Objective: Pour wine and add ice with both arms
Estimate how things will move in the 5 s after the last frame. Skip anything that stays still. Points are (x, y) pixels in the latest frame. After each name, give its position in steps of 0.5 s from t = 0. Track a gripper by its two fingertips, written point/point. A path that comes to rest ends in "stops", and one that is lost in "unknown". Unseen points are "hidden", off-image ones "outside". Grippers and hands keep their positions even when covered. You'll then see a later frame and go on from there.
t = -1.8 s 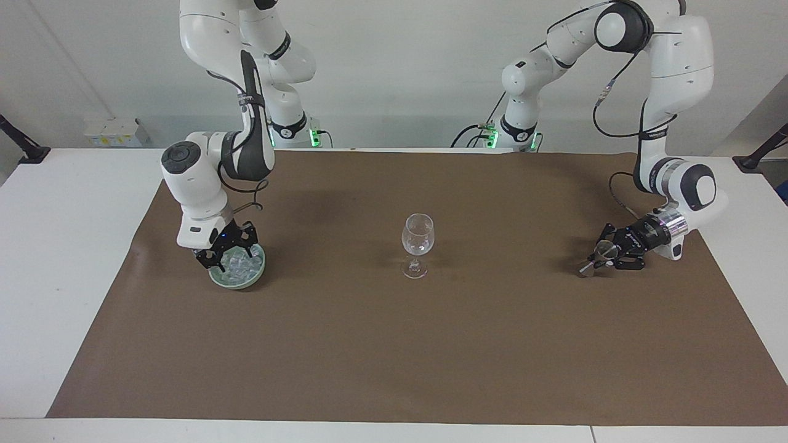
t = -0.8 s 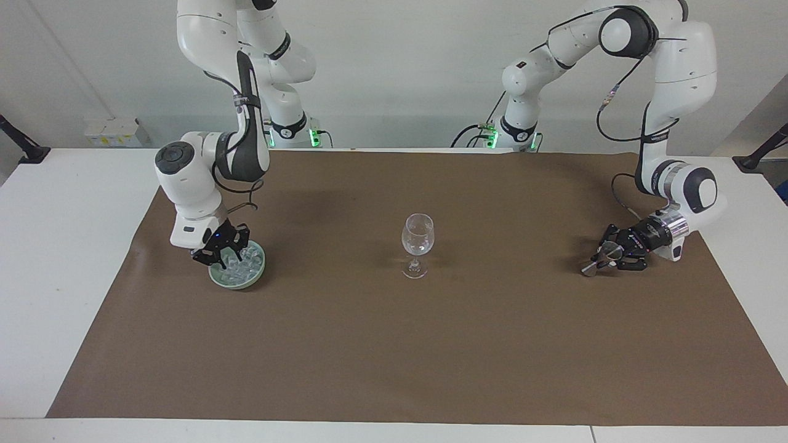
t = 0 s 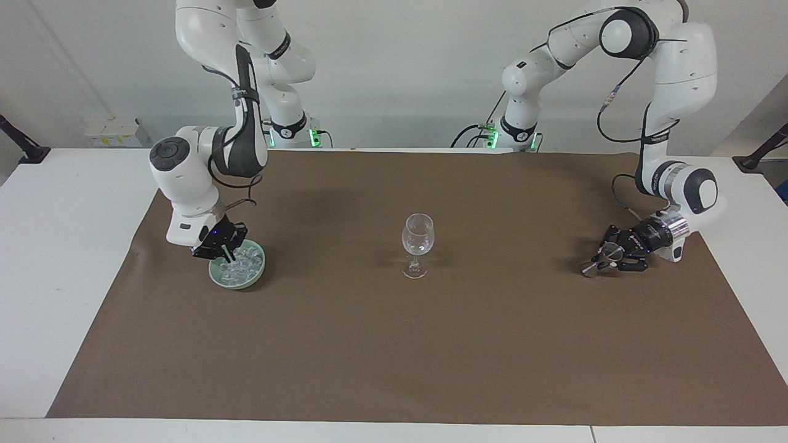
clear ice cube: (233, 262) (233, 262) (233, 262) (234, 264) (232, 262) (233, 254) (251, 230) (313, 210) (378, 207) (414, 212) (418, 216)
robot's left gripper: (600, 268)/(595, 261) (600, 269)/(594, 261) (607, 274)/(591, 255) (615, 277)/(592, 249) (616, 272)/(594, 242) (621, 270)/(599, 239) (630, 263)/(608, 231) (633, 249)/(610, 216) (628, 236)/(604, 205) (620, 223)/(604, 199) (617, 211)/(622, 197)
robot's right gripper: (228, 261)/(233, 259) (223, 257)/(238, 251) (219, 273)/(245, 262) (227, 273)/(243, 266) (230, 272)/(241, 268) (221, 260)/(232, 256) (246, 233)/(258, 231) (313, 208)/(325, 207) (376, 212)/(388, 211) (411, 216)/(423, 214) (413, 221)/(424, 219)

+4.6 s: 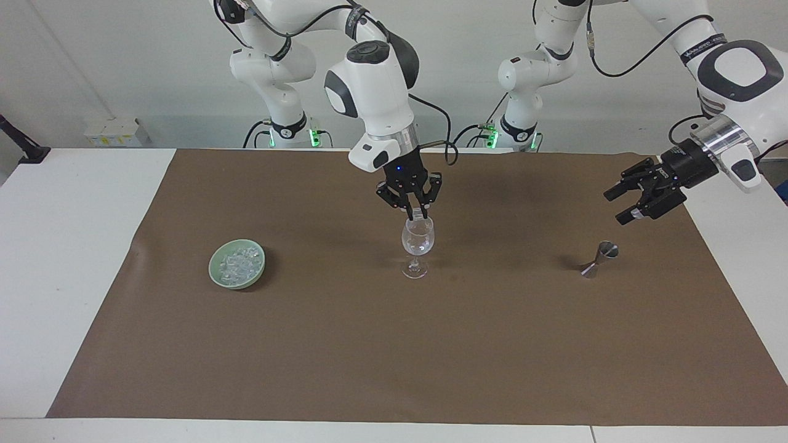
clear ice cube: (417, 214) (418, 217) (419, 232) (419, 244) stops
robot's left gripper: (620, 220)/(608, 199) (614, 208)/(623, 195) (602, 203)/(628, 194) (602, 199)/(638, 192) (606, 194)/(643, 189) (611, 186)/(650, 183) stops
robot's right gripper: (413, 218)/(424, 217) (413, 221)/(424, 220) (410, 222)/(432, 219) (395, 224)/(434, 219) (355, 230)/(396, 230) (296, 222)/(338, 226) (249, 208)/(292, 215) (223, 187)/(267, 192) (215, 170)/(259, 175) (193, 148)/(238, 151) (186, 142)/(230, 146)

